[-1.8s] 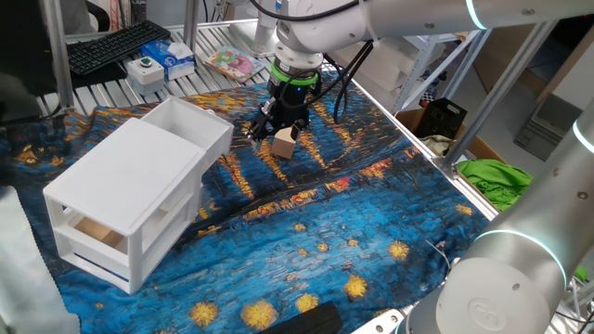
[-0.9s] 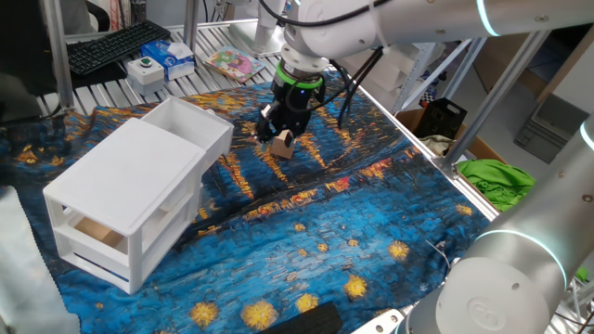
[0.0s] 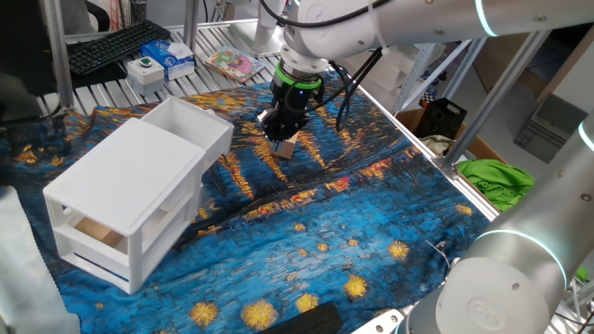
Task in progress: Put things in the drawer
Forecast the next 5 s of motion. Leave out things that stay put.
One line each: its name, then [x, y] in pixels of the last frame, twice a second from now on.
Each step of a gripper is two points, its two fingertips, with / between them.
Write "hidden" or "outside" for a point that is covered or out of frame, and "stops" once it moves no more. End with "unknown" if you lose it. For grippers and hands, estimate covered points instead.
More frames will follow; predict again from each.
gripper: [273, 149]/[273, 149] [272, 145]/[272, 145] [273, 139]/[273, 139] [272, 130]/[272, 130] [272, 121]/[272, 121] [278, 115]/[278, 115] [287, 119]/[287, 119] [295, 133]/[295, 133] [294, 137]/[294, 137] stops

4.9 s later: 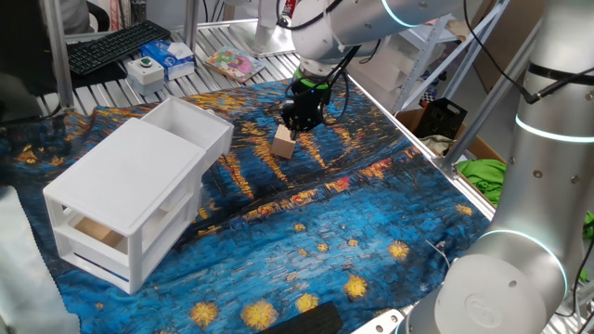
gripper: [293, 137]/[293, 137] [293, 137]/[293, 137] [293, 137]/[293, 137] [293, 137]/[293, 137] [293, 138]/[293, 138] [293, 137]/[293, 137] [293, 137]/[293, 137] [293, 136]/[293, 136] [291, 132]/[291, 132] [288, 127]/[292, 128] [282, 122]/[295, 125]

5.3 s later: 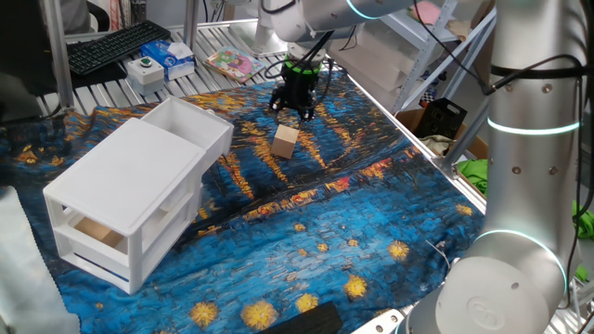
wooden block: [285, 142] [285, 142] [285, 142] [285, 142] [285, 142] [285, 142] [285, 142] [285, 142] [285, 142] [280, 131] [276, 119]
gripper: [277, 121]/[297, 126] [273, 118]/[300, 126] [273, 120]/[300, 128] [270, 119]/[303, 130] [270, 122]/[303, 132] [271, 125]/[304, 136] [272, 129]/[303, 139] [275, 132]/[300, 140] [278, 133]/[296, 139] [277, 127]/[295, 133] [270, 113]/[289, 120]

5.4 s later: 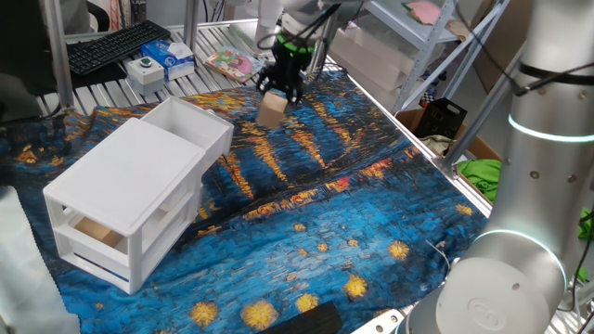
wooden block: [272, 110] [263, 104] [253, 98] [250, 99] [249, 100] [250, 99] [251, 99] [251, 100] [240, 102] [229, 103] [218, 105]
gripper: [263, 104]/[283, 111] [253, 95]/[274, 103] [243, 88]/[265, 97] [241, 92]/[264, 101] [240, 90]/[262, 100] [240, 91]/[262, 99] [239, 91]/[262, 99] [240, 92]/[263, 99] [239, 91]/[262, 98] [225, 91]/[249, 100] [210, 96]/[234, 106]

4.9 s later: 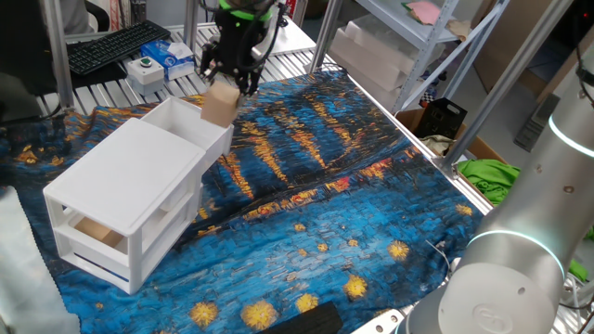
wooden block: [220, 104] [212, 111] [209, 113] [210, 113] [209, 114] [209, 114] [205, 115] [197, 117] [192, 120] [188, 123] [186, 126]
gripper: [212, 94]/[237, 104] [201, 102]/[226, 114] [201, 104]/[225, 115] [201, 104]/[225, 115] [200, 104]/[225, 114] [200, 105]/[226, 114] [194, 110]/[218, 119] [188, 110]/[212, 120] [184, 111]/[207, 121] [180, 116]/[203, 126] [178, 120]/[201, 130]

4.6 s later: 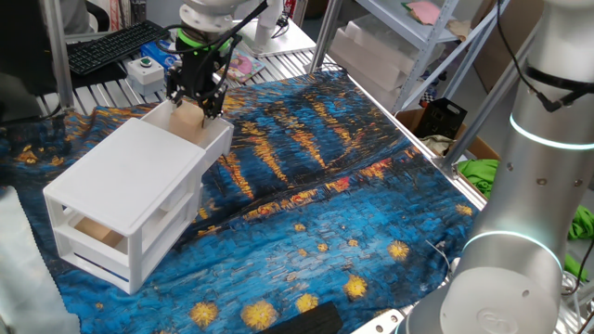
wooden block: [187, 123] [186, 127] [185, 130] [186, 132] [187, 133] [187, 133] [190, 135] stops
gripper: [179, 117]/[202, 127] [178, 120]/[201, 130] [178, 122]/[200, 132] [180, 123]/[202, 133] [180, 124]/[202, 134] [180, 124]/[202, 134] [180, 123]/[203, 133] [182, 116]/[207, 125] [189, 112]/[209, 118] [203, 102]/[204, 102] [205, 100]/[205, 100]

